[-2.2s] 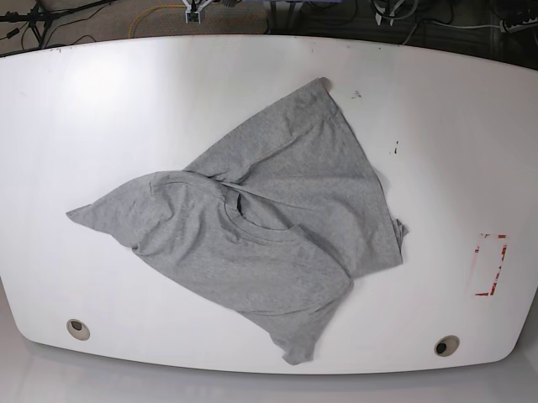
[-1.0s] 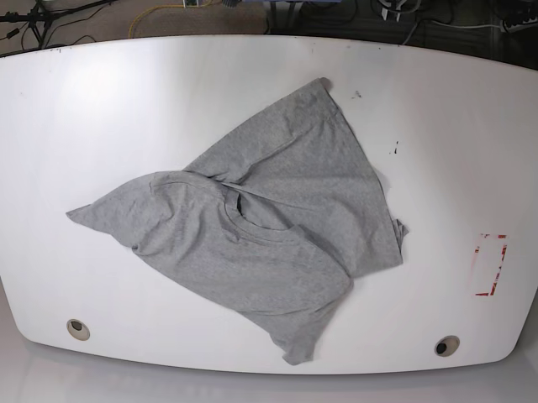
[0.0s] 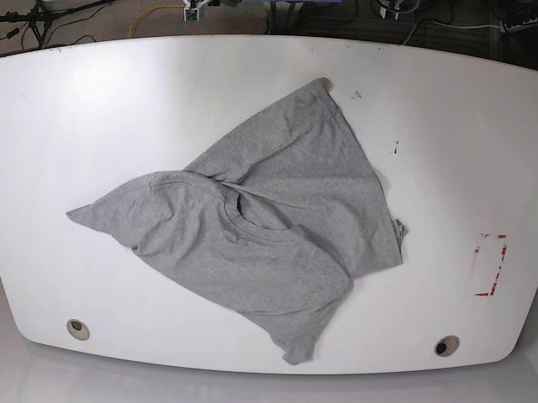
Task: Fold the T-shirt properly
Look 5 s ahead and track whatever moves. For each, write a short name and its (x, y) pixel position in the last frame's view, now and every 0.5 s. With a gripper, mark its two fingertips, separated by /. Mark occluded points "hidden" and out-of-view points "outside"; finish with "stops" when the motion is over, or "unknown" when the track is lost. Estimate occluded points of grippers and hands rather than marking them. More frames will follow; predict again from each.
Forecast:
robot's left gripper: (387, 1)/outside (389, 3)/outside (411, 5)/outside (428, 9)/(403, 3) (443, 26)/(416, 20) (448, 58)/(420, 53) (436, 76)/(399, 70) (398, 95)/(361, 87) (371, 103)/(334, 93) stops
robot's right gripper: (214, 0)/(213, 0) outside outside outside outside (152, 35)/(151, 35) (148, 88)/(139, 89) (159, 156)/(126, 159) (207, 189)/(174, 202) (235, 190)/(206, 206) (235, 202)/(208, 216)

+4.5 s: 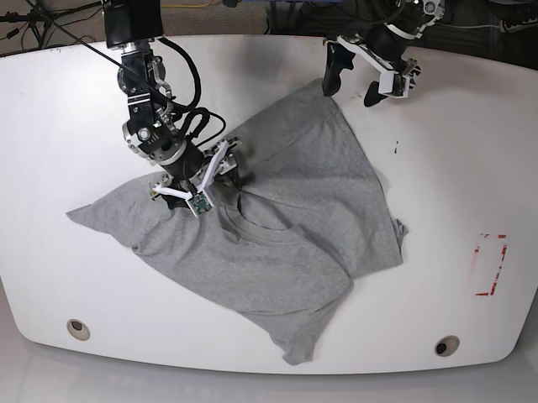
robot's left gripper: (367, 108)/(332, 99) (367, 105)/(332, 95) (371, 107)/(336, 96) (370, 110)/(335, 99) (362, 107)/(321, 97) (357, 116)/(317, 114) (345, 114)/(308, 115) (339, 123)/(304, 125) (320, 127)/(300, 125) (311, 121)/(310, 121) (330, 132)/(329, 132)
robot's right gripper: (235, 190)/(206, 206) (235, 202)/(208, 216) (234, 197)/(207, 210) (232, 201)/(227, 203) (230, 214)/(229, 214) (228, 213)/(226, 214) (225, 211)/(223, 212) (222, 215)/(220, 216) (225, 216)/(223, 217) (225, 214)/(224, 215) (189, 235)/(187, 236)

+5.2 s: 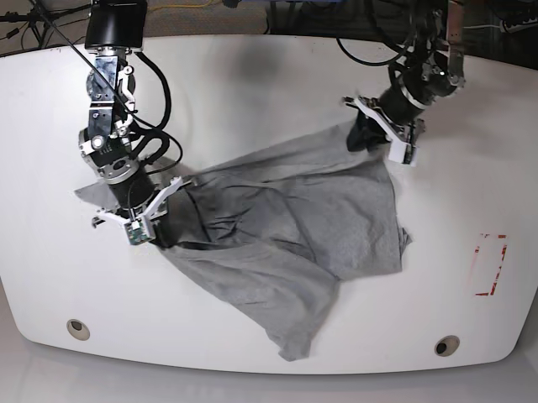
grey T-shirt: (273, 230) (257, 236) (249, 249) (274, 291) (301, 330) (305, 345) (309, 357) (311, 365) (290, 350) (276, 296) (275, 250)
robot's left gripper: (351, 153)/(350, 153) (362, 187)/(361, 186) (429, 251)/(428, 251) (457, 327)/(457, 327) (512, 390)/(511, 390) outside outside outside outside (492, 359)/(491, 358) (483, 266)/(482, 266)
robot's right gripper: (173, 245)/(171, 245) (140, 265)/(138, 266) (106, 304)/(103, 305) (72, 345)/(70, 345) (40, 389)/(38, 389) outside outside outside outside (33, 329)/(31, 329) (62, 256)/(60, 256)

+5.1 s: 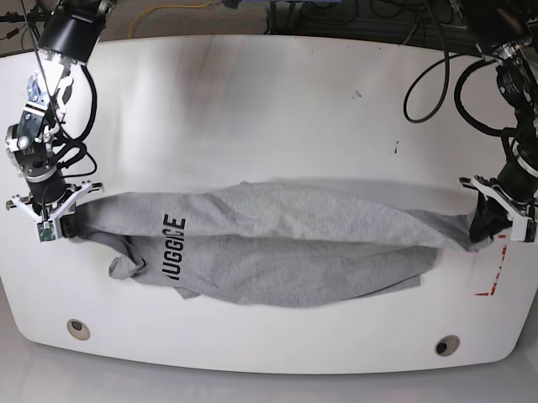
grey T-shirt: (276, 241) (287, 213) (292, 196) (290, 215) (290, 262) (294, 304) (290, 342) (285, 348) (283, 333) (266, 289) (271, 239)
robot's left gripper: (480, 250)/(479, 250) (483, 171)/(482, 171) (485, 152)/(484, 152) (498, 208)/(497, 208) (516, 319)/(515, 318) (529, 382)/(528, 382) outside outside outside (506, 336)/(505, 336) (490, 230)/(490, 230)
robot's right gripper: (67, 240)/(65, 240) (80, 180)/(78, 180) (91, 153)/(89, 153) (78, 192)/(76, 192) (54, 267)/(52, 267) (45, 342)/(42, 342) outside outside (8, 392)/(6, 392) (30, 296)/(28, 296) (52, 220)/(50, 221)

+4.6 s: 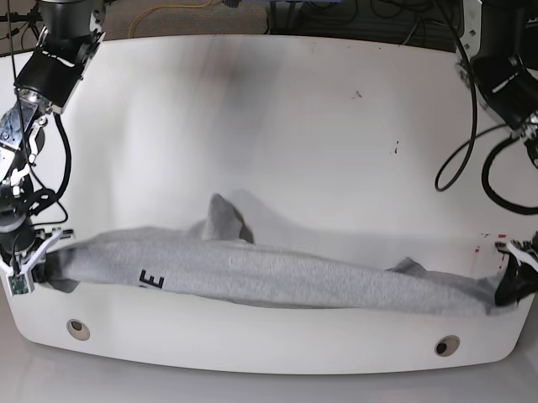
grey T-shirt: (256, 269) (275, 231) (291, 197) (293, 176) (297, 162) (300, 156) stops
robot's left gripper: (504, 312)/(503, 312) (489, 219)/(488, 219) (485, 156)/(485, 155) (486, 118)/(485, 118) (491, 98)/(490, 98) (493, 95)/(493, 95) (496, 95)/(490, 93) (512, 99)/(481, 88) (519, 155)/(487, 146) (509, 217)/(482, 222) (477, 237)/(453, 244)
robot's right gripper: (36, 280)/(34, 280) (56, 209)/(54, 209) (77, 156)/(75, 156) (89, 123)/(87, 123) (91, 108)/(89, 108) (97, 101)/(95, 101) (97, 100)/(95, 100) (97, 99)/(95, 100) (97, 100)/(95, 100) (105, 98)/(103, 98) (107, 100)/(105, 100)

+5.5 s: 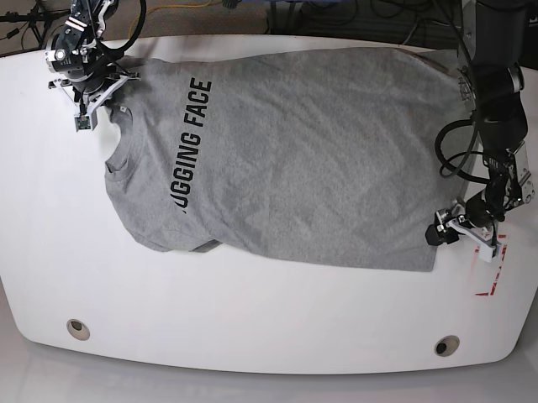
grey T-shirt: (300, 154) (300, 154) (298, 155) (298, 161) (298, 181) (291, 244) (284, 282) (281, 297) (279, 311) (276, 269) (273, 189)
robot's left gripper: (457, 239)/(435, 247) (447, 241)/(432, 246) (431, 242)/(430, 243) (440, 267)/(440, 268) (458, 289)/(457, 289) (487, 339)/(486, 339) (522, 401)/(521, 401) outside outside (523, 342)/(522, 342) (494, 214)/(493, 214)
robot's right gripper: (107, 103)/(105, 103) (107, 103)/(105, 103) (107, 103)/(105, 103) (101, 116)/(99, 116) (83, 154)/(81, 154) (44, 218)/(42, 218) (17, 295)/(15, 295) outside outside (13, 246)/(11, 246) (63, 158)/(61, 158)

